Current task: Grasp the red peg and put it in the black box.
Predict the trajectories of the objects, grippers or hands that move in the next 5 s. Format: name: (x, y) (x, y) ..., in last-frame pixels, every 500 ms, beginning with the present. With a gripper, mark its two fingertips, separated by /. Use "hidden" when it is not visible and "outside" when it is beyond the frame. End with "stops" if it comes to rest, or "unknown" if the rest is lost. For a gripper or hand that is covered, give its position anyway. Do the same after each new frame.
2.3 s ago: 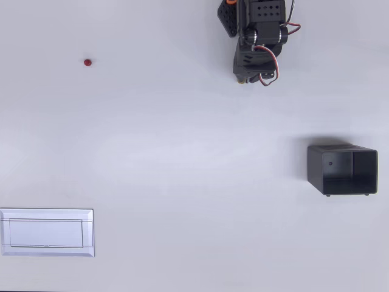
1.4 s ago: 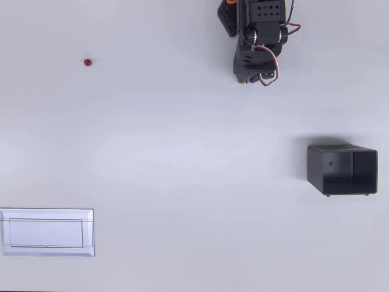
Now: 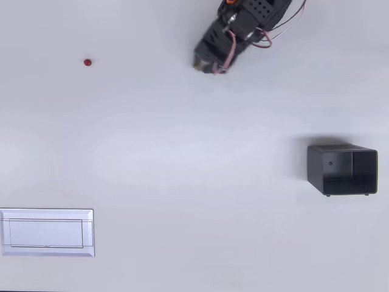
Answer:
black robot gripper: (196, 68)/(200, 70) (167, 53)/(170, 59) (148, 45)/(151, 53) (136, 46)/(140, 62) (122, 49)/(127, 72) (110, 51)/(117, 78) (102, 50)/(112, 81) (91, 52)/(101, 82) (85, 54)/(94, 82) (85, 55)/(91, 77) (84, 56)/(88, 71)

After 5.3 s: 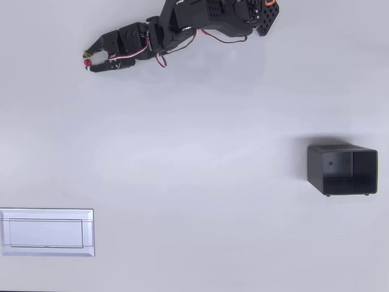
red peg: (88, 63) (88, 60) (100, 71) (133, 120) (217, 172) (289, 179) (336, 180) (350, 176) hidden hidden hidden
black robot gripper: (84, 57)/(86, 68) (84, 56)/(86, 66) (97, 66)/(99, 75) (128, 117)/(135, 126) (208, 171)/(222, 175) (283, 182)/(294, 180) (331, 183)/(341, 178) (345, 181)/(356, 176) (343, 184)/(364, 173) (334, 178)/(352, 170) (285, 161)/(291, 158)

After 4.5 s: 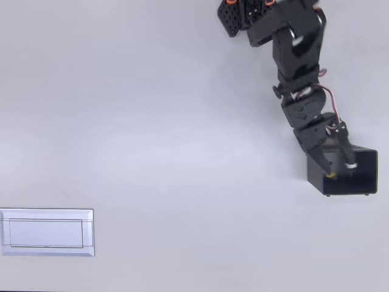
black robot gripper: (334, 178)/(352, 170) (285, 161)/(291, 158) (252, 126)/(258, 125) (243, 99)/(249, 98) (242, 83)/(247, 82) stops

